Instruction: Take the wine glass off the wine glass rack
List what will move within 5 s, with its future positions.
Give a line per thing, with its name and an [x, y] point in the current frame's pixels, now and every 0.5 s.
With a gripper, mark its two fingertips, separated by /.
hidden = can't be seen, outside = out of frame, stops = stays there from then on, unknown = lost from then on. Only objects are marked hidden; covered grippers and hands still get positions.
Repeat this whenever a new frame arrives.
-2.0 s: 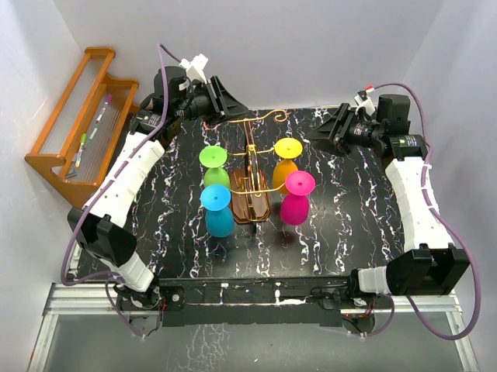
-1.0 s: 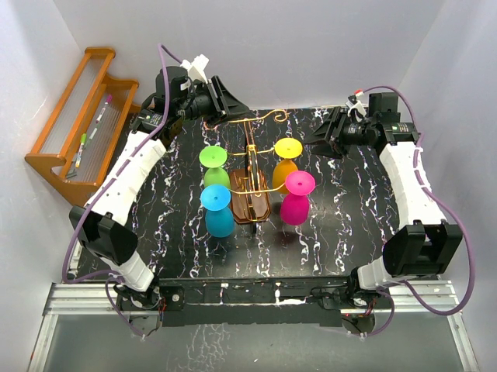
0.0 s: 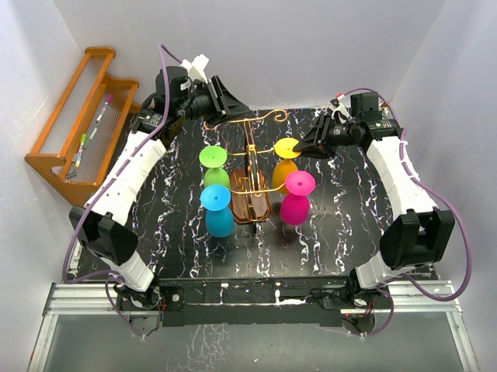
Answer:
orange wine glass: [286, 167] [290, 162] [295, 156] [295, 152] [286, 155] [287, 160] [305, 141] [292, 72] [288, 65] [285, 63] [280, 72]
robot's left gripper: [242, 113]/[248, 109] [242, 115]/[248, 111] [241, 118]/[247, 114] [240, 119]/[246, 115] [239, 118]/[245, 113] [239, 118]/[245, 114] [241, 106]/[247, 101] [244, 104]/[249, 97] [235, 114]/[240, 104] stops
robot's right gripper: [294, 149]/[297, 153] [294, 149]/[296, 151] [298, 142]/[298, 143] [297, 135]/[297, 136] [289, 138]/[289, 139] [287, 145]/[287, 146] [307, 134]/[308, 135] [276, 89]/[277, 88] [266, 113]/[267, 112] [259, 112]/[260, 110] [259, 116]/[259, 115]

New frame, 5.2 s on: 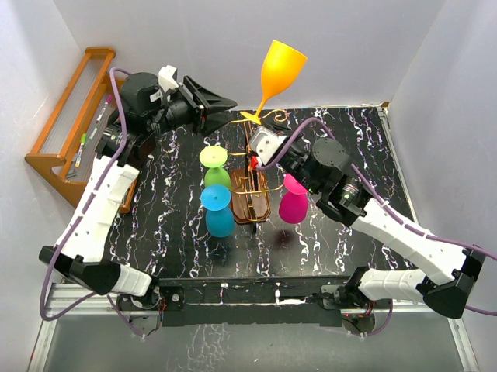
orange wine glass: [279, 75] [277, 76] [269, 76] [264, 77] [259, 81] [233, 83] [218, 97] [231, 104] [233, 102] [252, 91] [294, 61]
robot's left gripper: [232, 116]/[236, 103] [233, 115]/[236, 102] [238, 116]/[241, 105] [243, 117]/[243, 116] [235, 112]/[236, 111] [204, 111]/[204, 110] [180, 119]/[181, 119] [194, 119]/[195, 118] [198, 116]/[199, 115] [194, 116]/[202, 113] [173, 119]/[184, 113]
robot's right gripper: [259, 121]/[259, 120] [256, 123]/[257, 121] [247, 123]/[248, 122] [244, 125]/[245, 123] [273, 131]/[289, 118] [301, 83]/[316, 80] [285, 73]/[292, 75] [268, 86]/[273, 87] [252, 100]/[258, 100] [248, 102]/[248, 102] [313, 66]/[314, 67]

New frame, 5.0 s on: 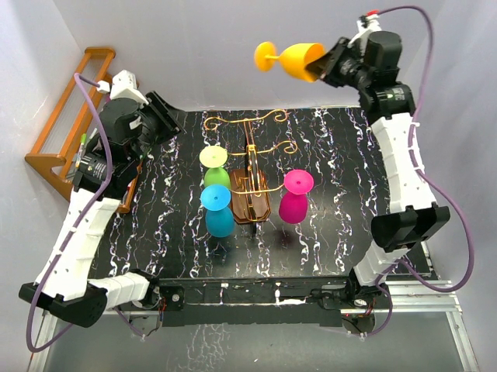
orange wine glass: [294, 60] [334, 104] [341, 133] [341, 141] stops
green wine glass: [215, 172] [215, 172] [215, 172] [215, 172] [215, 172] [215, 172] [215, 172] [216, 172] [211, 172] [202, 172] [202, 168]
robot's left gripper: [174, 118]/[184, 112] [179, 145]/[189, 139] [175, 163]/[188, 157] [175, 163]/[189, 156] [174, 160]/[191, 152] [186, 159]/[200, 149] [198, 163]/[207, 152] [204, 159]/[209, 152] [206, 157]/[207, 156] [203, 154]/[203, 154] [200, 151]/[200, 150]
robot's right gripper: [307, 67]/[308, 67] [351, 114]/[352, 114] [353, 143]/[355, 143] [353, 143]/[357, 144] [354, 114]/[364, 119] [345, 70]/[354, 73] [333, 75]/[340, 79] [331, 75]/[337, 78] [329, 79]/[334, 82] stops

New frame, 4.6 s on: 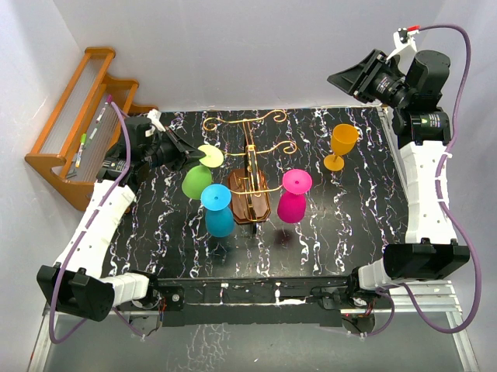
green wine glass: [202, 172] [202, 167] [207, 162] [216, 165] [222, 166] [228, 140] [244, 101] [262, 99] [268, 98] [298, 83] [314, 71]
robot's left gripper: [202, 154]/[203, 154] [200, 148]/[201, 148] [208, 143]/[209, 142] [215, 145]/[215, 144] [219, 153]/[220, 152] [220, 122]/[220, 122] [238, 73]/[238, 72] [259, 86]/[259, 86] [264, 91]/[264, 90] [249, 99]/[255, 91] [250, 111]/[254, 100]
robot's right gripper: [330, 77]/[335, 80] [329, 78]/[334, 81] [330, 78]/[335, 80] [330, 76]/[335, 79] [328, 78]/[332, 81] [323, 82]/[327, 84] [279, 94]/[281, 94] [278, 99]/[280, 100] [267, 104]/[268, 104] [289, 115]/[290, 115] [285, 112]/[286, 111]

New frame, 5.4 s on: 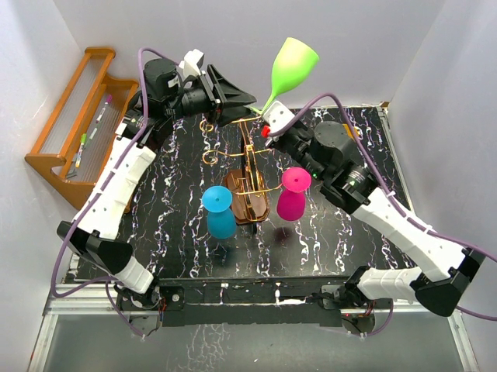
green wine glass: [290, 71] [285, 71] [285, 82] [283, 90] [267, 80] [247, 77] [247, 85] [252, 93] [256, 90] [322, 79] [369, 107]
robot's left gripper: [251, 110]/[255, 99] [253, 113]/[255, 109] [253, 124]/[257, 117] [254, 120]/[254, 119] [227, 95]/[227, 94] [207, 93]/[208, 92] [211, 101]/[212, 101] [217, 104]/[218, 104] [213, 106]/[220, 103] [197, 107]/[211, 100] [187, 110]/[201, 103]
robot's right gripper: [265, 116]/[266, 115] [259, 117]/[260, 116] [257, 124]/[258, 123] [257, 135]/[266, 123] [296, 136]/[310, 128] [312, 74]/[321, 76] [291, 78]/[295, 79] [279, 84]/[285, 84] [264, 94]/[265, 94] [336, 75]/[337, 75] [391, 134]/[392, 134]

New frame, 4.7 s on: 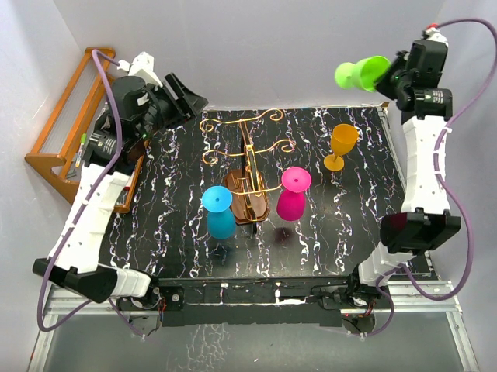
green wine glass: [364, 74] [372, 130] [373, 155] stops
pink wine glass: [293, 195] [293, 195] [293, 195] [293, 195] [293, 195] [293, 195] [293, 195] [292, 195] [289, 197] [294, 195] [303, 192]
robot's left gripper: [192, 107]/[205, 100] [189, 114]/[202, 107] [189, 117]/[202, 110] [189, 117]/[201, 110] [202, 112]/[213, 106] [222, 101]/[231, 95] [222, 104]/[231, 97] [220, 106]/[229, 99] [219, 108]/[227, 102] stops
robot's right gripper: [375, 82]/[376, 82] [394, 151]/[395, 152] [386, 159]/[389, 161] [385, 144]/[390, 148] [333, 109]/[340, 114] [314, 160]/[322, 167] [304, 181]/[312, 186] [302, 178]/[310, 183] [303, 176]/[306, 178] [303, 174]/[304, 174] [305, 171]/[305, 171]

